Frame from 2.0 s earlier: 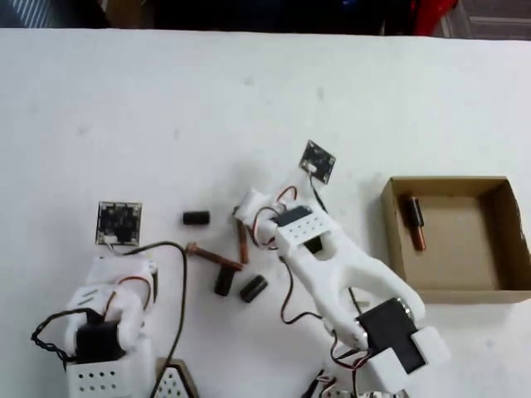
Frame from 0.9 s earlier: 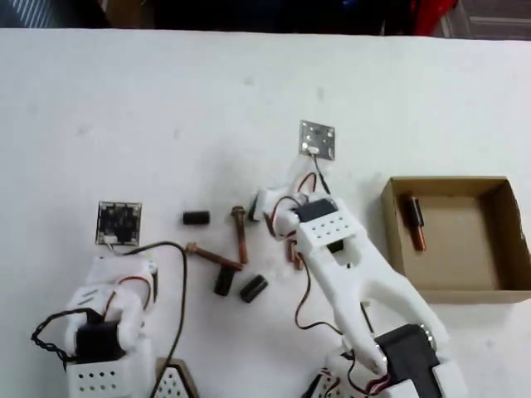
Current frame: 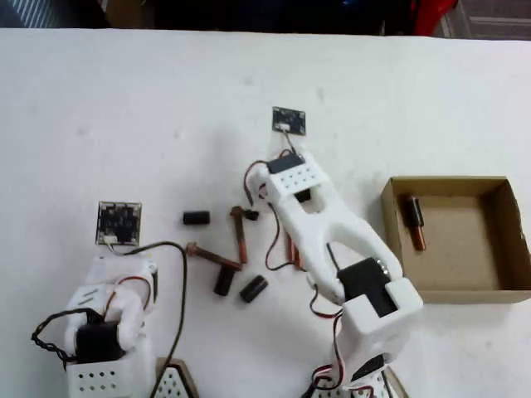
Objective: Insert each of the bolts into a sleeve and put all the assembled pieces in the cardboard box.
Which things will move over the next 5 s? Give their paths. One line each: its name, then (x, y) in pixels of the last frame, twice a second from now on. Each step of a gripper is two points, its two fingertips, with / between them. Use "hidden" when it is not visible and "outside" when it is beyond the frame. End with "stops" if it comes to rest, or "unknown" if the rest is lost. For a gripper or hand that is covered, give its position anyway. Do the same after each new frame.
black sleeve: (255, 208) (257, 209) (256, 209) (266, 201) (275, 194) (280, 185) (278, 175) (278, 174) hidden (279, 173) (280, 171)
right gripper: (253, 200)/(278, 204) (249, 202)/(271, 204) (250, 204)/(266, 206) (259, 198)/(275, 197) (268, 192)/(283, 188) (272, 185)/(287, 178) (278, 174)/(296, 167) (285, 165)/(304, 158) (270, 175)/(290, 163) stops

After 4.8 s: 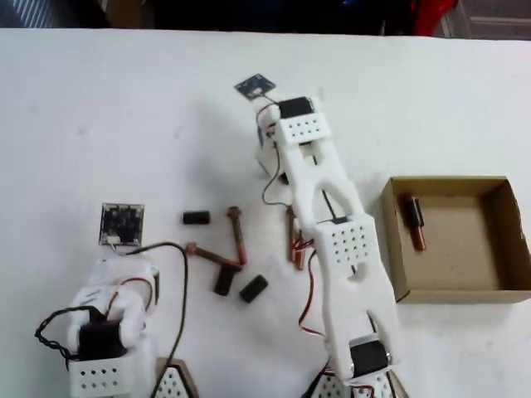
black sleeve: (280, 172) (280, 169) (291, 153) hidden hidden (320, 211) (312, 225) (313, 231) (318, 234) stops
left gripper: (129, 275)/(138, 275) (129, 275)/(138, 275) (129, 275)/(138, 275) (129, 275)/(138, 275) (129, 275)/(138, 275) (129, 275)/(138, 275) (124, 274)/(133, 274) (126, 258)/(135, 260) (155, 239)/(164, 241) (197, 225)/(210, 228) (220, 218)/(240, 222)
right gripper: (271, 172)/(286, 164) (272, 169)/(286, 161) (284, 154)/(298, 146) (305, 156)/(320, 147) (313, 182)/(329, 173) (313, 214)/(329, 206) (304, 229)/(320, 220) (305, 233)/(321, 225) (310, 236)/(326, 228) stops

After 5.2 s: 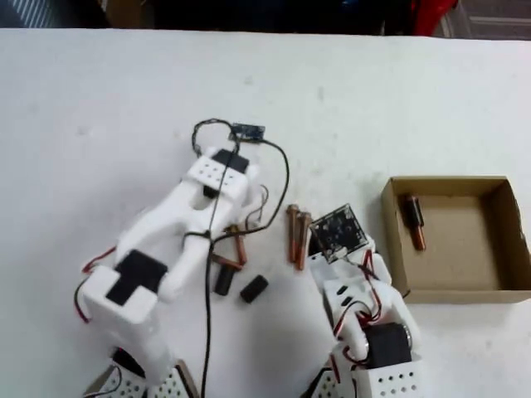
black sleeve: (319, 236) (319, 236) (319, 236) (319, 236) (319, 235) (319, 232) (320, 224) (321, 222) (320, 223) (309, 225) (287, 225)
copper bolt: (237, 235) (236, 235) (236, 235) (235, 235) (233, 234) (231, 233) (231, 233) (228, 234) (228, 230) (231, 204) (224, 191)
left gripper: (225, 216)/(247, 220) (224, 216)/(247, 219) (224, 215)/(246, 218) (223, 215)/(246, 217) (224, 216)/(241, 218) (224, 217)/(239, 218) (225, 217)/(238, 219) (225, 217)/(236, 219) (225, 214)/(236, 216) (230, 189)/(241, 192) (222, 176)/(233, 180)
right gripper: (312, 238)/(328, 230) (312, 238)/(328, 230) (312, 238)/(328, 230) (312, 238)/(328, 230) (311, 237)/(327, 229) (311, 234)/(327, 225) (311, 227)/(327, 218) (312, 223)/(327, 215) (311, 223)/(326, 214) (300, 226)/(315, 216) (278, 225)/(293, 215)

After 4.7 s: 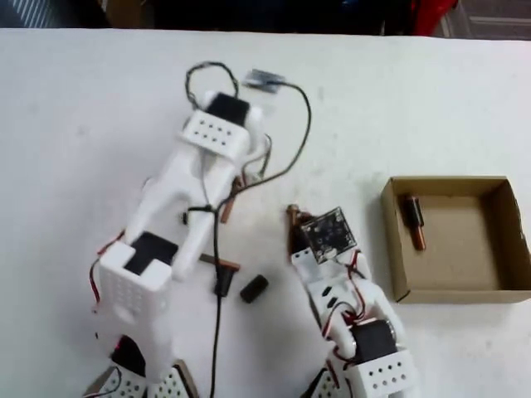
black sleeve: (304, 226) (275, 224) (259, 223) (250, 224) (242, 224) stops
copper bolt: (232, 194) (218, 189) (216, 181) (221, 171) (226, 161) (231, 173) (235, 181) (236, 186) (240, 199) (240, 208) (240, 216)
left gripper: (231, 179)/(242, 182) (216, 174)/(227, 178) (212, 168)/(224, 171) (217, 161)/(229, 163) (221, 154)/(234, 154) (225, 165)/(239, 164) (230, 172)/(244, 172) (231, 178)/(245, 179) (235, 192)/(249, 194) (235, 195)/(270, 208) (228, 189)/(276, 210)
right gripper: (295, 227)/(311, 217) (266, 223)/(281, 213) (249, 222)/(264, 211) (241, 222)/(255, 210) (233, 222)/(246, 208) stops

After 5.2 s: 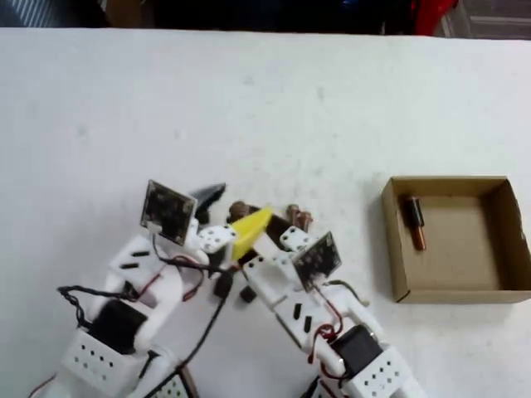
black sleeve: (240, 223) (248, 221) (268, 219) (312, 214) (369, 203) hidden hidden hidden hidden hidden (437, 218)
copper bolt: (240, 220) (248, 218) (268, 216) (312, 210) (369, 199) hidden hidden hidden hidden hidden (437, 226)
left gripper: (225, 185)/(271, 208) (187, 165)/(213, 174) (160, 168)/(170, 169) (152, 199)/(157, 200) (148, 219)/(154, 219) (140, 227)/(147, 227) (133, 235)/(140, 235) stops
right gripper: (231, 222)/(246, 209) (239, 218)/(255, 207) (258, 215)/(276, 206) (302, 208)/(322, 202) (358, 195)/(381, 192) (394, 204)/(414, 203) (431, 212)/(448, 213) (430, 218)/(446, 217) (426, 219)/(451, 216) (385, 212)/(410, 206) (311, 239)/(332, 226)

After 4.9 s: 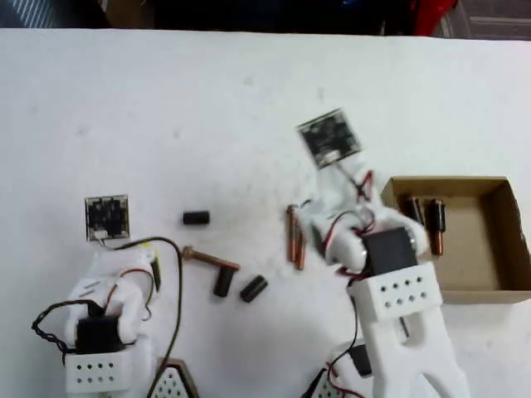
left gripper: (134, 238)/(142, 237) (128, 241)/(135, 240) (126, 241)/(134, 240) (126, 241)/(134, 240) (126, 241)/(134, 240) (119, 243)/(126, 241) (114, 244)/(121, 242) stops
right gripper: (320, 230)/(342, 219) (276, 274)/(292, 255) (265, 290)/(272, 266) (261, 296)/(261, 272) (256, 301)/(249, 277) (257, 301)/(248, 278) (257, 302)/(248, 279) (258, 299)/(250, 279) stops

